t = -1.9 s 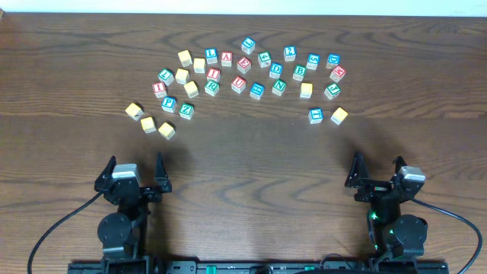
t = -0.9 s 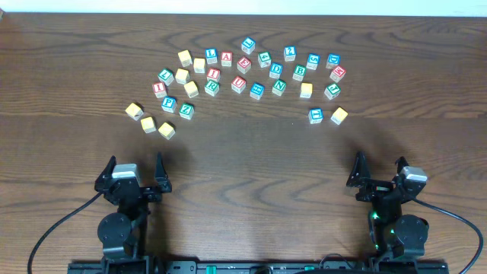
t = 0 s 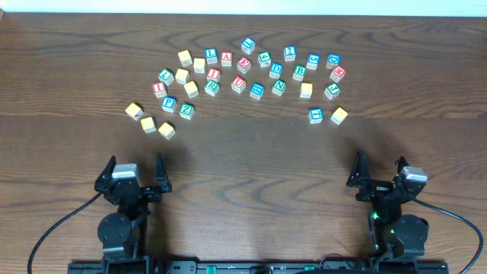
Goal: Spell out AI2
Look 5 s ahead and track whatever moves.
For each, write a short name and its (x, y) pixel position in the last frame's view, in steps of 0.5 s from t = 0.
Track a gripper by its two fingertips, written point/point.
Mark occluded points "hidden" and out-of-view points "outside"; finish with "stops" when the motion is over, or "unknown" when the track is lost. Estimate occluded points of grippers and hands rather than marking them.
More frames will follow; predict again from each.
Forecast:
robot's left gripper: (117, 158)/(159, 154) (117, 157)/(159, 154) (123, 156)/(165, 156) (119, 137)/(162, 138) (123, 107)/(166, 110) (123, 92)/(165, 93) (132, 52)/(175, 57) (164, 35)/(202, 44) (174, 38)/(211, 44) (202, 40)/(234, 44) (206, 49)/(233, 52)

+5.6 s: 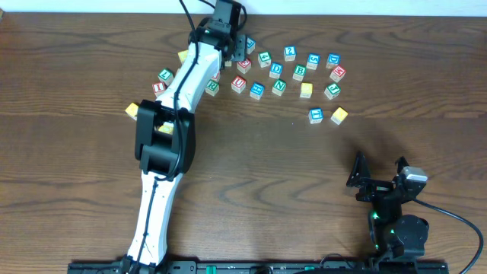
robot's left gripper: (221, 46)/(240, 48) (221, 55)/(238, 57) (220, 54)/(236, 56) (222, 56)/(235, 58) (225, 56)/(232, 57) (224, 52)/(232, 53) (209, 22)/(219, 22) (207, 80)/(219, 81) (224, 115)/(234, 116) (217, 127)/(226, 128) (220, 128)/(228, 129)

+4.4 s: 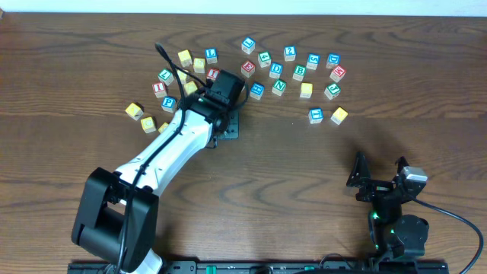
robot's left gripper: (217, 126)/(226, 127) (220, 128)/(229, 129) (213, 124)/(222, 125) (217, 125)/(225, 126) (215, 128)/(228, 129) (211, 122)/(231, 125) (203, 60)/(227, 62) (206, 56)/(226, 61) (199, 54)/(234, 65) (199, 52)/(234, 65) (203, 62)/(230, 74)

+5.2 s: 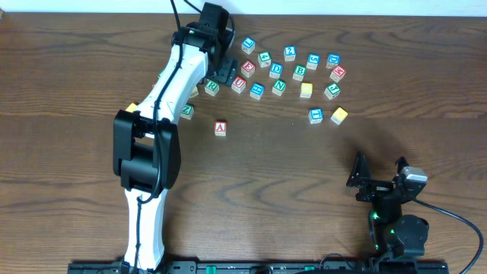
robot's left gripper: (202, 65)/(228, 75) (200, 73)/(223, 82) (202, 72)/(222, 80) (202, 70)/(222, 78) (203, 67)/(224, 72) (204, 65)/(225, 67) (202, 60)/(224, 63) (202, 60)/(223, 65) stops

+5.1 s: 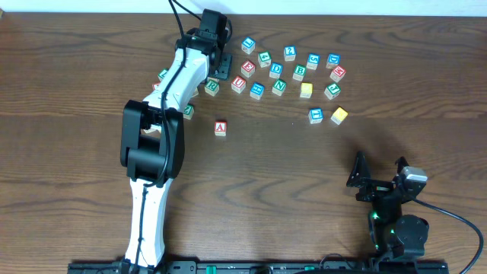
red letter I block: (214, 75) hidden hidden hidden hidden hidden hidden hidden (238, 128) stops
robot's left gripper: (204, 64)/(223, 69) (204, 67)/(223, 72) (205, 69)/(223, 74) (207, 71)/(220, 74) (209, 71)/(218, 74) (208, 64)/(216, 66) (210, 76)/(220, 77) (232, 117)/(241, 117) (234, 124)/(243, 123) stops

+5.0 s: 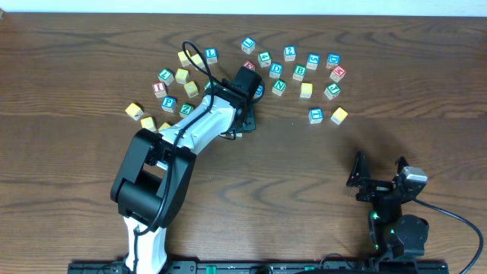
robot's left gripper: (232, 124)/(244, 124) (233, 123)/(245, 123) (230, 78)/(246, 79) (217, 34)/(234, 39) (228, 52)/(243, 58) (240, 58)/(254, 64) (239, 60)/(254, 65) (240, 57)/(256, 61) (225, 48)/(241, 51) (225, 49)/(241, 53) (243, 34)/(261, 38)

